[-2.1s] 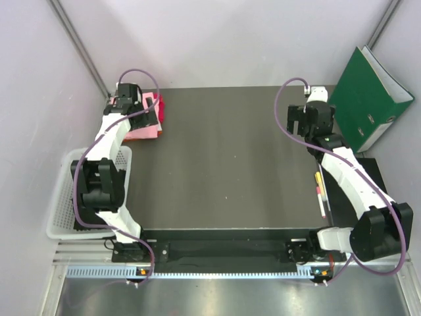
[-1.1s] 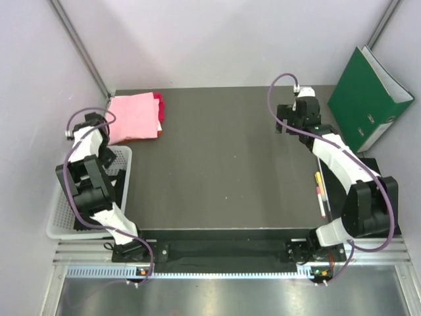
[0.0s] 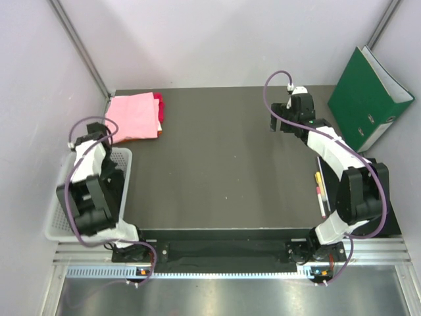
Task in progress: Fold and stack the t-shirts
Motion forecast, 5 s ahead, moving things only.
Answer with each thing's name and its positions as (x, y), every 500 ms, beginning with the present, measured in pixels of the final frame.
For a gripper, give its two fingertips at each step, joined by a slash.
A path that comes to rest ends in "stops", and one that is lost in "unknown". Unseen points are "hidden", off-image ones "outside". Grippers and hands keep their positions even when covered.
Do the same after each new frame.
black t-shirt with white lettering: (102, 192) (128, 147) (212, 125) (222, 159) (222, 159) (222, 159) (222, 158) (218, 147) (248, 134) (281, 135) (258, 149)
robot's left gripper: (106, 181)/(106, 181) (114, 130)/(114, 130) (204, 114)/(204, 114) (181, 160)/(200, 152) (188, 152)/(202, 146) (191, 152)/(207, 146) (208, 163)/(212, 162) (198, 123)/(198, 123) (262, 87)/(262, 87) (256, 67)/(256, 67) (190, 153)/(190, 153)
robot's right gripper: (272, 124)/(294, 125) (270, 124)/(292, 124) (272, 124)/(294, 126) (272, 121)/(295, 123) (266, 124)/(287, 125) (265, 128)/(286, 129) (265, 135)/(286, 137) (272, 136)/(293, 138) (313, 132)/(336, 140) (313, 143)/(337, 152) (294, 154)/(314, 161)

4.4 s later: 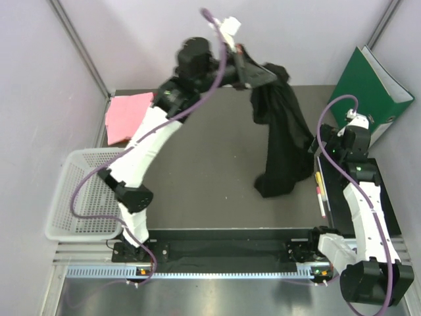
black t-shirt with white lettering: (284, 134) (261, 148) (238, 161) (214, 175) (215, 176) (218, 180) (218, 180) (219, 179) (227, 175) (228, 179) (224, 179)
robot's left gripper: (273, 73)/(273, 73) (195, 141)/(195, 141) (154, 166)/(154, 166) (158, 163)/(158, 163) (156, 176)/(156, 176) (149, 203)/(149, 203) (150, 204)/(150, 204) (150, 203)/(150, 203) (151, 191)/(151, 191) (140, 201)/(164, 196) (148, 185)/(171, 179)
robot's right gripper: (314, 143)/(338, 152) (299, 149)/(321, 156) (267, 172)/(287, 174) (254, 184)/(270, 182) (255, 170)/(273, 170) (257, 160)/(275, 163) (261, 169)/(274, 172) (260, 178)/(260, 178) (284, 123)/(284, 123) (299, 138)/(299, 138) (297, 145)/(297, 145)

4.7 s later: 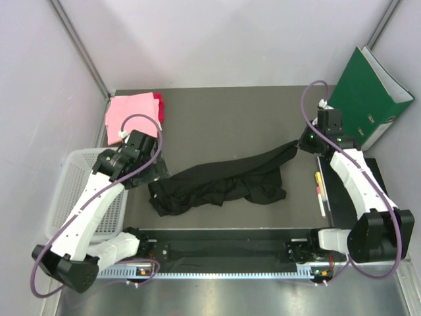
black t-shirt with white lettering: (224, 182) (225, 177) (226, 172) (227, 167) (232, 167) (232, 169) (231, 170) (231, 171) (226, 166) (225, 166) (224, 162)
robot's left gripper: (140, 183)/(164, 176) (150, 187)/(171, 181) (162, 189)/(162, 189) (160, 143)/(160, 143) (141, 153)/(165, 146) (156, 180)/(175, 176) (166, 195)/(184, 189) (186, 189)/(186, 189) (164, 140)/(164, 140) (164, 137)/(164, 137) (181, 115)/(184, 114)
robot's right gripper: (298, 144)/(298, 144) (296, 144)/(296, 144) (297, 144)/(297, 144) (307, 139)/(307, 139) (307, 123)/(307, 123) (301, 128)/(301, 128) (299, 131)/(299, 131) (297, 132)/(297, 132) (299, 131)/(299, 131) (299, 124)/(299, 124) (293, 126)/(293, 126)

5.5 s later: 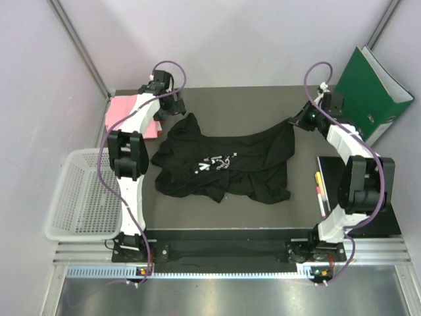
black t-shirt with white lettering: (224, 162) (224, 162) (223, 161) (225, 127) (227, 133) (228, 146) (229, 160) (231, 166) (232, 163) (232, 168) (232, 175)
robot's left gripper: (165, 120)/(183, 114) (174, 127)/(183, 125) (172, 113)/(172, 113) (140, 62)/(140, 62) (91, 71)/(91, 71) (65, 40)/(65, 40) (167, 79)/(167, 79) (181, 89)/(181, 89) (179, 90)/(179, 90) (163, 103)/(163, 103) (158, 135)/(158, 135)
robot's right gripper: (290, 121)/(290, 121) (289, 119)/(289, 119) (290, 116)/(290, 116) (312, 75)/(312, 75) (356, 97)/(356, 97) (386, 108)/(386, 108) (309, 113)/(309, 113) (292, 111)/(292, 111) (291, 105)/(291, 105) (302, 116)/(302, 116) (300, 134)/(300, 134)

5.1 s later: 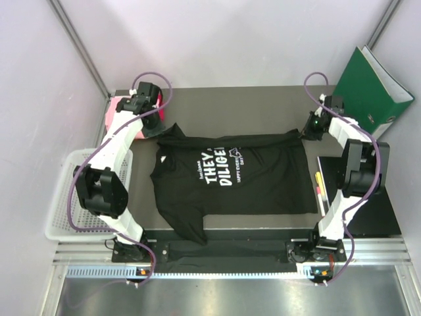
robot's left gripper: (158, 137)/(158, 137) (160, 159)/(160, 159) (151, 179)/(174, 172) (165, 171)/(182, 166) (173, 168)/(175, 168) (162, 164)/(162, 164) (145, 192)/(166, 184) (152, 162)/(173, 156) (150, 157)/(169, 151) (157, 153)/(170, 150) (166, 146)/(166, 146)
robot's right gripper: (300, 137)/(300, 137) (290, 145)/(308, 154) (290, 146)/(308, 154) (290, 141)/(308, 150) (291, 141)/(308, 150) (293, 140)/(310, 149) (292, 140)/(309, 149) (284, 139)/(297, 146) (278, 137)/(288, 142) (275, 141)/(275, 141) (296, 138)/(296, 138)

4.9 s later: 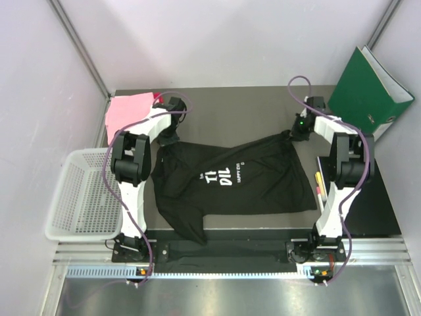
robot's left gripper: (165, 149)/(165, 149) (172, 131)/(172, 131) (167, 129)/(181, 124) (165, 134)/(180, 127) (171, 145)/(176, 143) (168, 144)/(168, 144) (154, 152)/(171, 145) (158, 175)/(171, 168) (170, 173)/(174, 171) (172, 164)/(172, 164) (172, 167)/(172, 167)
robot's right gripper: (290, 139)/(290, 139) (303, 141)/(303, 141) stops

